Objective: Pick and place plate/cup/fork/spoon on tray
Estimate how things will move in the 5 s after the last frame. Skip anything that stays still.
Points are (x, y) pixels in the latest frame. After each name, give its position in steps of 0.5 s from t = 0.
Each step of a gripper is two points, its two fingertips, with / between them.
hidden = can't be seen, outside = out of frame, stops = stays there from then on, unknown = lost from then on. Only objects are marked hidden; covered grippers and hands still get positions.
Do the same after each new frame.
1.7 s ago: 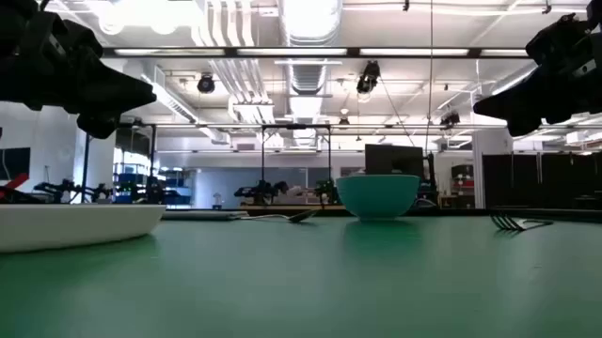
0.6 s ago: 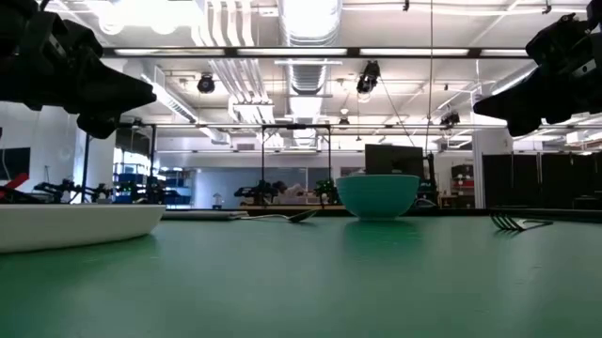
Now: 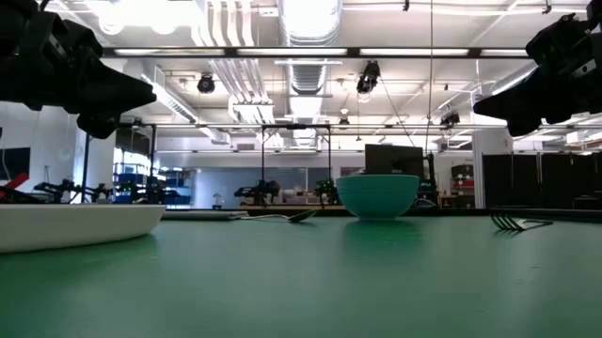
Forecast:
robot's left gripper: (154, 104)/(152, 99) (154, 104)/(152, 99) (154, 104)/(152, 99) (154, 104)/(152, 99) (154, 104)/(152, 99) (155, 104)/(152, 99) (154, 104)/(152, 99) (155, 104)/(152, 99) (154, 104)/(152, 99) (158, 82)/(156, 76) outside
robot's right gripper: (475, 110)/(475, 110) (475, 110)/(475, 110) (475, 110)/(475, 110) (475, 110)/(475, 110) (475, 110)/(475, 110) (475, 110)/(475, 110) (475, 110)/(475, 110) (475, 110)/(475, 110) (475, 110)/(475, 110) (472, 93)/(472, 93) (471, 50)/(471, 50)

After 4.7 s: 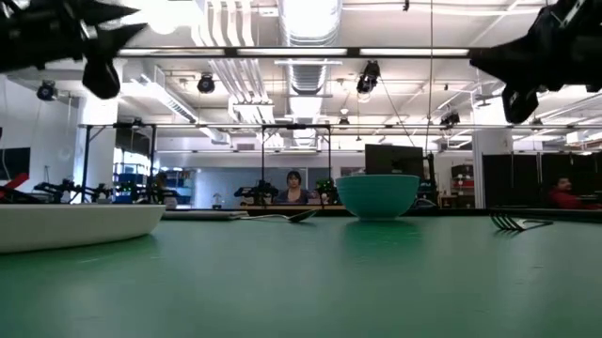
robot's left gripper: (150, 23)/(147, 14) outside outside outside (160, 81)/(159, 79) (164, 123)/(161, 123) (197, 65)/(195, 61) (220, 26)/(222, 14) (224, 26)/(228, 14) (185, 73)/(185, 69) (114, 156)/(101, 149)
robot's right gripper: (470, 60)/(470, 61) (471, 50)/(471, 50) (471, 49)/(471, 49) (470, 34)/(470, 34) (474, 19)/(474, 20) outside outside outside outside outside/(424, 12) (407, 27)/(419, 39)

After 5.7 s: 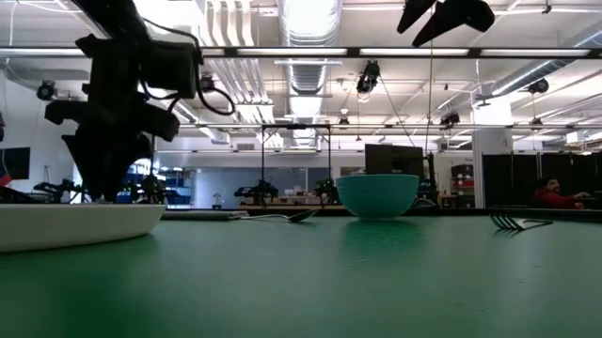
white plate: (64, 227) (93, 228) (122, 229) (212, 251) (301, 272) (329, 263) (331, 268) stops
robot's left gripper: (115, 199)/(104, 197) (93, 229)/(84, 227) (158, 214)/(158, 214) (237, 188)/(237, 188) (271, 226)/(271, 226) (260, 218)/(260, 218) (264, 207)/(273, 198) (273, 78)/(282, 52) outside outside outside
robot's right gripper: (401, 34)/(414, 45) (400, 35)/(413, 47) (402, 36)/(415, 48) (453, 44)/(464, 55) (488, 76)/(503, 84) (476, 81)/(492, 90) (462, 64)/(477, 74) (449, 88)/(463, 95) (439, 97)/(452, 102) (446, 99)/(458, 104) (425, 153)/(438, 154)

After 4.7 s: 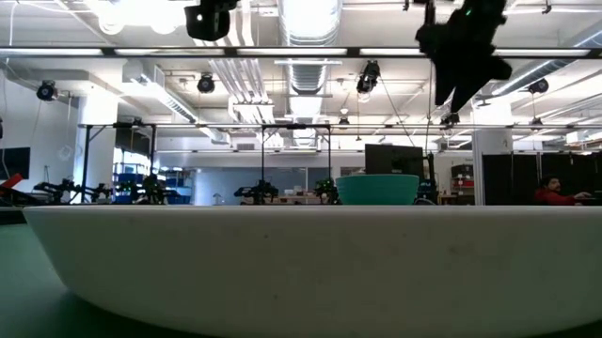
teal bowl: (377, 196) (377, 196) (377, 196) (384, 158) (392, 120) (383, 94) (313, 91) (328, 108) (345, 140) (341, 153) (341, 153)
robot's left gripper: outside outside (229, 17)/outside (218, 36)/(223, 18) (216, 48)/(221, 30) outside outside outside outside outside outside
robot's right gripper: (439, 107)/(451, 112) (406, 172)/(419, 175) (391, 193)/(401, 194) (405, 183)/(405, 183) (413, 131)/(413, 131) (404, 129)/(404, 129) (369, 152)/(369, 152) (389, 146)/(389, 146) (400, 151)/(408, 156) (401, 88)/(418, 104) (518, 104)/(519, 107)

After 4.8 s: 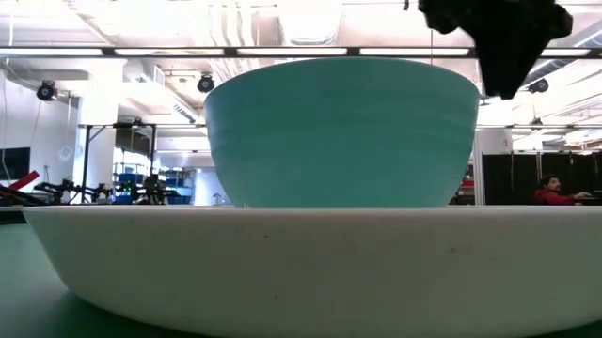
robot's left gripper: outside outside (181, 9)/outside (188, 45)/(193, 27) (184, 63)/(189, 46) (185, 66)/(191, 50) (185, 66)/(191, 50) (185, 66)/(190, 51) (183, 65)/(187, 48) stops
robot's right gripper: (494, 96)/(505, 100) (549, 155)/(533, 154) (535, 197)/(520, 196) (526, 191)/(506, 192) (541, 215)/(520, 215) (532, 227)/(517, 226) (532, 223)/(532, 223) (505, 183)/(505, 183) (518, 174)/(518, 174) (513, 176)/(513, 177) (519, 171)/(520, 171)

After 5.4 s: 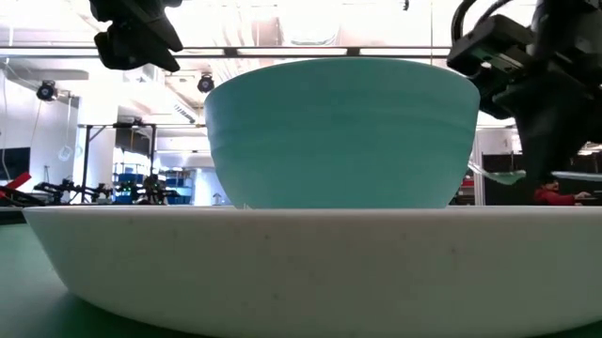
metal fork: (551, 176) (569, 216) hidden hidden hidden hidden hidden hidden hidden hidden hidden
robot's left gripper: (182, 63)/(185, 47) (183, 62)/(186, 45) (181, 62)/(184, 44) (183, 54)/(185, 36) (249, 102)/(244, 97) (283, 165)/(279, 163) (277, 188)/(274, 187) (275, 207)/(272, 206) (278, 218)/(276, 218) (281, 215)/(281, 215) (290, 169)/(290, 169)
robot's right gripper: (538, 178)/(538, 179) (566, 223)/(567, 223) (565, 227)/(574, 230) (501, 156)/(527, 169) (492, 82)/(507, 92) (506, 59)/(517, 72) (501, 69)/(514, 81) (499, 72)/(512, 83) (500, 75)/(514, 85) (501, 77)/(515, 86) (503, 81)/(517, 90)

